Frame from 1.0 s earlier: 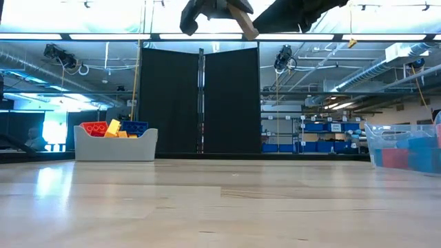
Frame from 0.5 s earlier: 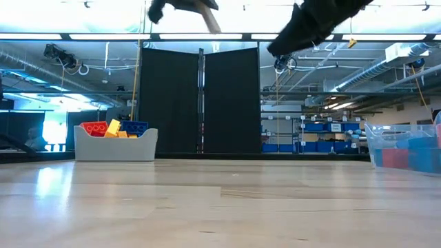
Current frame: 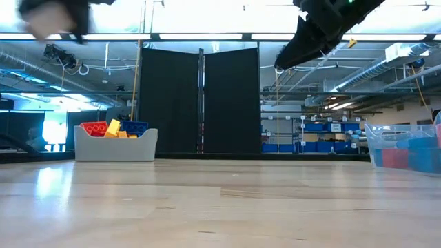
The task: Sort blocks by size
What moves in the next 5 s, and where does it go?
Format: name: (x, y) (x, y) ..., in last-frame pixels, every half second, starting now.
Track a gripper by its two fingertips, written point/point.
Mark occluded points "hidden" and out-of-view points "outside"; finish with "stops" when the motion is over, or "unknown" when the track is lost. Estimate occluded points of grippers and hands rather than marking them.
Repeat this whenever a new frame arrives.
robot's left gripper: (99, 43)/(103, 38) outside outside outside outside (100, 67)/(97, 67) (132, 60)/(131, 57) (110, 49)/(104, 42) (111, 61)/(106, 55) (114, 60)/(110, 55) (114, 56)/(110, 51)
robot's right gripper: (277, 65)/(282, 68) (275, 65)/(281, 68) (264, 53)/(273, 62) (256, 38)/(266, 50) (254, 29)/(262, 44) (256, 16)/(261, 36) (256, 11)/(262, 33) (255, 9)/(261, 32) (255, 6)/(261, 30) (254, 12)/(259, 32) (276, 50)/(275, 61)

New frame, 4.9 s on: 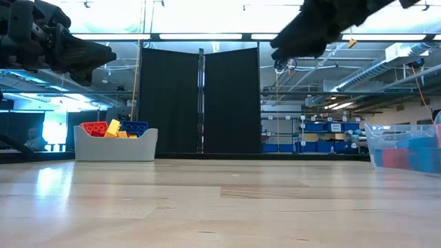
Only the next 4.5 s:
robot's right gripper: (269, 47)/(271, 58) (320, 47)/(312, 63) (338, 55)/(329, 71) (357, 58)/(345, 75) (365, 54)/(349, 69) (362, 65)/(346, 72) (357, 102)/(343, 106) stops

